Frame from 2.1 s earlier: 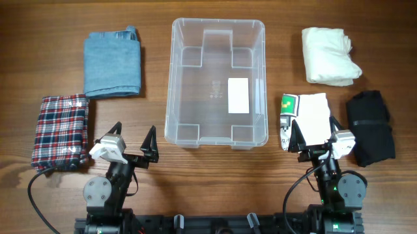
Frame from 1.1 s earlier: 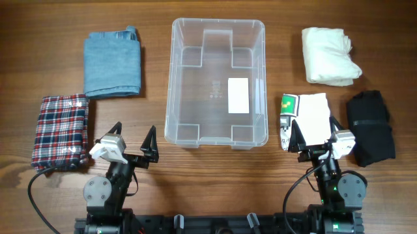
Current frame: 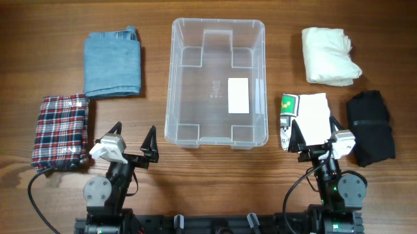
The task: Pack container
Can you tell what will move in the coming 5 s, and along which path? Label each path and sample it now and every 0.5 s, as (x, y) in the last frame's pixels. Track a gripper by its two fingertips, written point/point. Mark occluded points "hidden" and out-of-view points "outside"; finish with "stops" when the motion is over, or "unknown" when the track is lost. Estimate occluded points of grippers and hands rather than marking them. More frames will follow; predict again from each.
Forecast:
robot's right gripper: (292, 121)/(327, 117) (292, 121)/(327, 117) (293, 119)/(323, 118) (306, 119)/(334, 108) (322, 55)/(364, 57) (308, 34)/(346, 34) (311, 29)/(351, 28) (315, 37)/(353, 33) (305, 59)/(338, 51) (302, 64)/(333, 52) (306, 67)/(333, 54)

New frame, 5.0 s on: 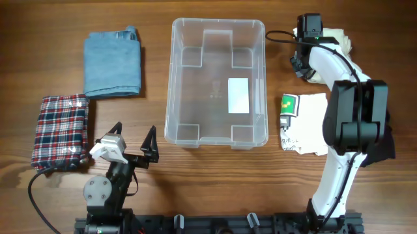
folded cream cloth: (329, 57) (334, 56) (324, 42) (313, 27) (262, 32) (210, 37) (203, 47) (213, 53) (215, 59) (214, 57) (214, 65)
robot's right gripper: (305, 67)/(333, 54) (316, 62)/(329, 57) (319, 44)/(334, 41) (287, 18)/(305, 14) (205, 52)/(218, 44) (202, 59)/(213, 50) (203, 72)/(207, 59) (218, 68)/(220, 53) (218, 72)/(221, 53) (217, 66)/(225, 37) (212, 50)/(232, 27)

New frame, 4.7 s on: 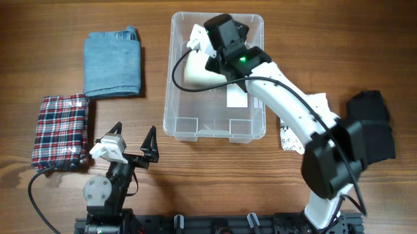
robot's right gripper: (216, 58)/(228, 27) (213, 59)/(223, 51) (216, 83)/(217, 82) (216, 93)/(217, 93) (218, 83)/(218, 83) (218, 78)/(218, 78) (218, 59)/(231, 57) (302, 58)/(341, 72) (363, 89)/(386, 122) (381, 123)/(391, 158) (384, 144)/(383, 178)

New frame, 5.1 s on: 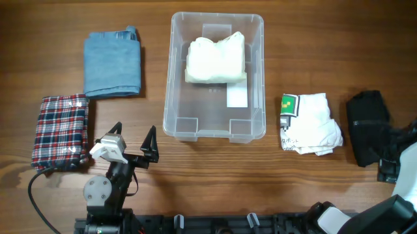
folded black garment: (371, 128) (371, 128) (371, 128) (369, 114) (367, 101) (360, 77) (287, 50) (225, 66) (212, 84) (213, 91) (214, 92)
robot's right gripper: (392, 142)/(390, 176) (392, 133)/(394, 167) (374, 131)/(378, 163) (372, 125)/(377, 154) (370, 126)/(371, 136) (364, 87)/(365, 94) (279, 59)/(285, 62) (228, 77)/(237, 78) (222, 89)/(231, 89) (224, 96)/(233, 96) (220, 95)/(237, 95)

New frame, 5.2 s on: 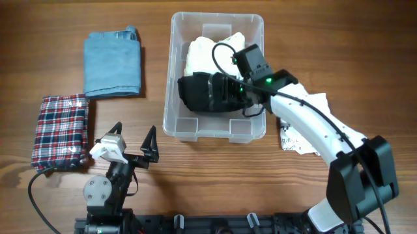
robot's right gripper: (221, 91)/(239, 91) (220, 88)/(239, 89) (224, 91)/(243, 93) (217, 98)/(236, 99) (224, 87)/(248, 85) (228, 80)/(235, 79) (231, 95)/(235, 95) (232, 91)/(241, 90) (295, 91)/(331, 108) (305, 119)/(326, 147) (296, 127)/(311, 154)

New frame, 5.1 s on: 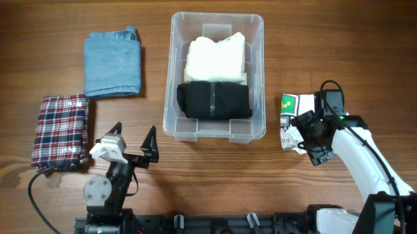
white shirt with green print: (309, 124) (309, 124) (309, 124) (310, 120) (311, 108) (310, 108) (309, 108) (309, 108) (310, 106) (310, 97) (310, 97)
robot's right gripper: (294, 126)/(310, 153) (291, 126)/(306, 152) (291, 122)/(306, 148) (295, 114)/(307, 141) (295, 103)/(310, 128) (305, 116)/(322, 143) (294, 125)/(309, 152) (291, 117)/(303, 144) (292, 105)/(301, 132) (294, 108)/(299, 121) (298, 114)/(299, 116)

